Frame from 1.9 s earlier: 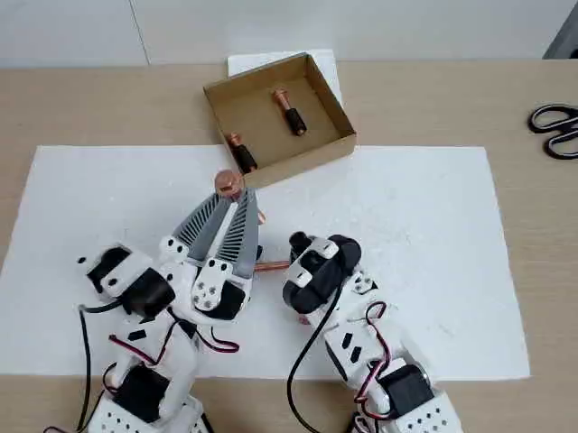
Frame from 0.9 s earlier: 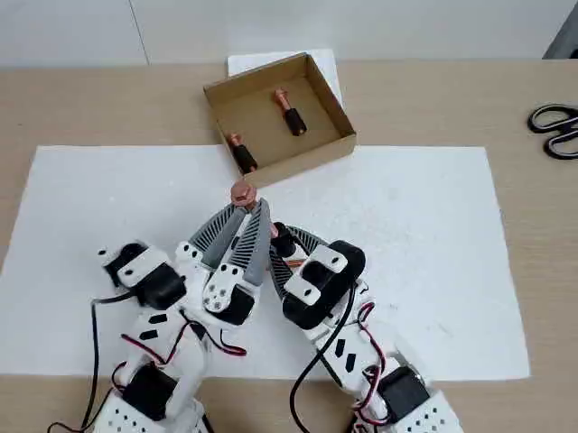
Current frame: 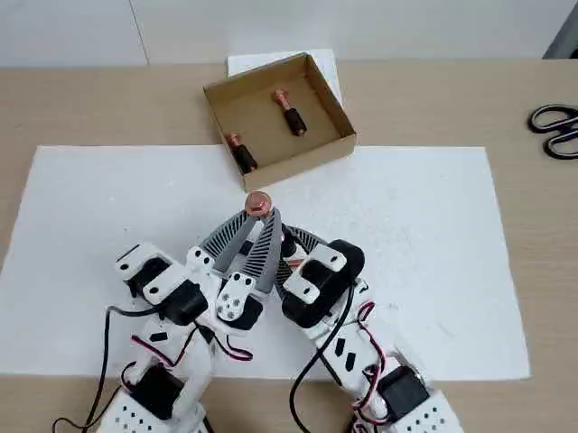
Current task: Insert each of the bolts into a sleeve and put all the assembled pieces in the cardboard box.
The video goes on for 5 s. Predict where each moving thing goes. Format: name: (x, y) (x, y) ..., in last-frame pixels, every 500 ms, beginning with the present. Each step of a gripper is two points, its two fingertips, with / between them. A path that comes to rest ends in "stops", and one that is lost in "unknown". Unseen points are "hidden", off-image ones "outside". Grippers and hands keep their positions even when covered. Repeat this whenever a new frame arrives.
copper bolt: (269, 222) (267, 220) (260, 212) (260, 213) (259, 213) (258, 214) (258, 215) (258, 215) (264, 218) (265, 224) (273, 244)
black sleeve: (284, 241) (279, 248) (286, 240) (281, 246) (285, 237) (290, 228) (279, 237) (278, 237) (274, 242) stops
left gripper: (250, 209)/(275, 207) (248, 207)/(273, 206) (240, 201)/(266, 199) (241, 201)/(266, 199) (241, 201)/(266, 199) (240, 201)/(266, 199) (239, 199)/(265, 198) (238, 199)/(265, 198) (247, 205)/(269, 204) (247, 211)/(268, 211) (255, 214)/(307, 246)
right gripper: (274, 243)/(290, 226) (270, 249)/(286, 233) (275, 242)/(293, 226) (270, 247)/(287, 231) (273, 240)/(292, 224) (277, 232)/(298, 216) (269, 240)/(285, 223) (268, 241)/(284, 224) (264, 244)/(280, 228) (262, 245)/(278, 229) (259, 245)/(278, 227)

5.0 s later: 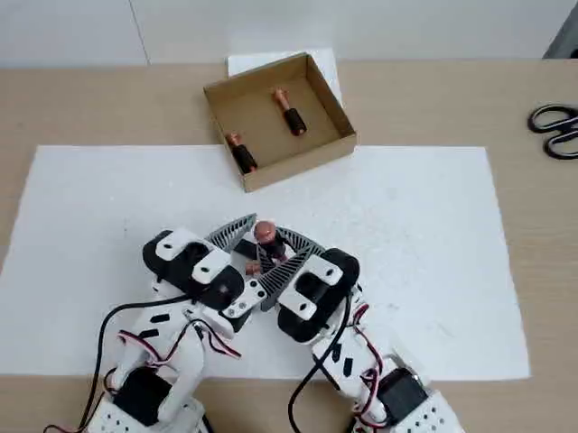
copper bolt: (274, 245) (274, 246) (320, 216) (357, 154) hidden hidden hidden hidden hidden hidden (266, 124)
black sleeve: (273, 244) (273, 244) (319, 213) (356, 152) hidden hidden hidden hidden hidden hidden (263, 117)
left gripper: (256, 215)/(310, 249) (183, 182)/(249, 199) (132, 198)/(141, 198) (155, 198)/(161, 199) (155, 198)/(161, 199) (155, 198)/(161, 199) (155, 198)/(161, 199) (154, 197)/(160, 198) (152, 192)/(158, 193) stops
right gripper: (259, 245)/(278, 227) (258, 245)/(278, 227) (306, 216)/(328, 201) (341, 150)/(369, 138) (291, 119)/(312, 110) (282, 122)/(302, 113) (274, 125)/(293, 116) (263, 122)/(287, 110) (247, 113)/(286, 91) (248, 86)/(300, 53) (316, 99)/(375, 59)

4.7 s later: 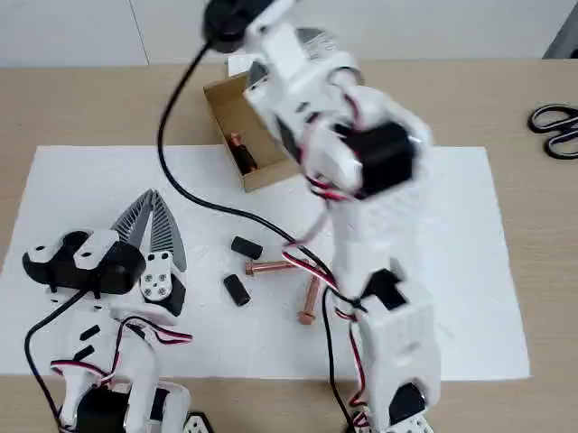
copper bolt: hidden (263, 126) (249, 134) stops
black sleeve: hidden (259, 119) (244, 127) stops
copper bolt: (275, 266) (275, 266) (275, 266) (275, 266) (275, 266) (275, 266) (275, 266) (275, 266) (275, 266) (275, 266) (280, 277)
right gripper: (252, 70)/(310, 32) (351, 129)/(410, 89) (393, 217)/(447, 180) (326, 238)/(387, 196) (302, 251)/(350, 216) (273, 252)/(313, 223) (243, 252)/(277, 230) (227, 251)/(257, 230) (227, 253)/(255, 232) (232, 258)/(257, 237) (237, 257)/(254, 238)

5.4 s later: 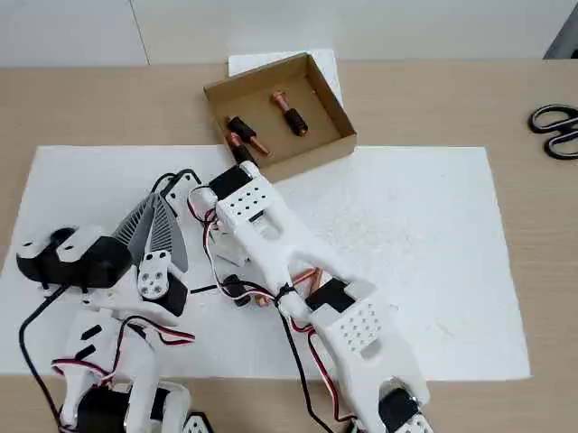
left gripper: (152, 193)/(158, 194) (156, 194)/(162, 195) (187, 207)/(193, 208) (230, 218)/(244, 218) (244, 202)/(277, 198) (251, 230)/(292, 242) (212, 236)/(246, 259) (249, 263)/(277, 287) (266, 258)/(291, 285) (260, 272)/(282, 300) (265, 281)/(280, 306)
right gripper: (240, 256)/(252, 239) (247, 200)/(262, 186) (326, 150)/(348, 137) (414, 177)/(441, 164) (442, 233)/(466, 225) (461, 262)/(485, 259) stops

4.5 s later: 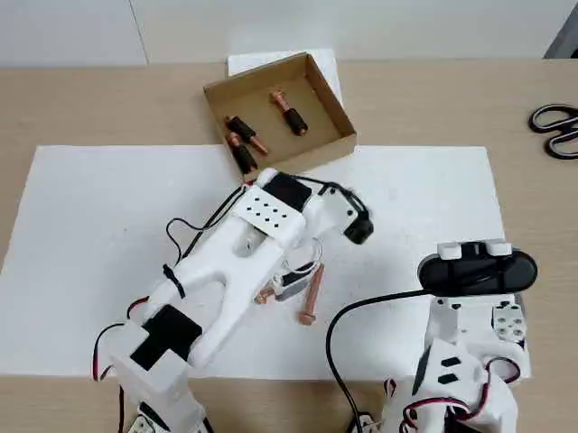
copper bolt: (283, 284) (288, 288) (287, 286) (288, 267) (290, 237) (238, 208) (183, 217) (190, 207) (202, 214) (215, 225) (225, 235)
left gripper: (260, 272)/(282, 300) (265, 281)/(280, 306) (272, 285)/(281, 300) (276, 268)/(283, 279) (277, 237)/(284, 249) (219, 209)/(223, 222) (166, 214)/(168, 226) (174, 204)/(176, 217) (190, 199)/(191, 215) (207, 195)/(207, 215) (218, 188)/(222, 209)

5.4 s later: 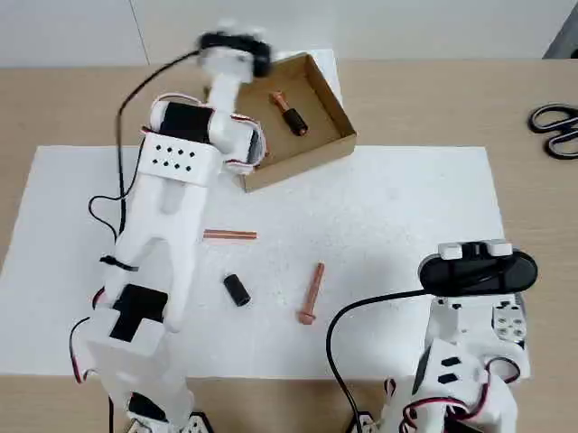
copper bolt: (225, 235) (225, 235) (225, 235) (228, 248) (231, 262) (234, 273) stops
left gripper: (206, 177)/(231, 184) (219, 217)/(240, 198) (201, 240)/(219, 222) (204, 237)/(221, 225) (207, 235)/(222, 228) (212, 231)/(226, 228) (221, 223)/(243, 219) (229, 219)/(256, 217) (228, 232)/(251, 239) (227, 246)/(247, 262) (226, 256)/(244, 280)

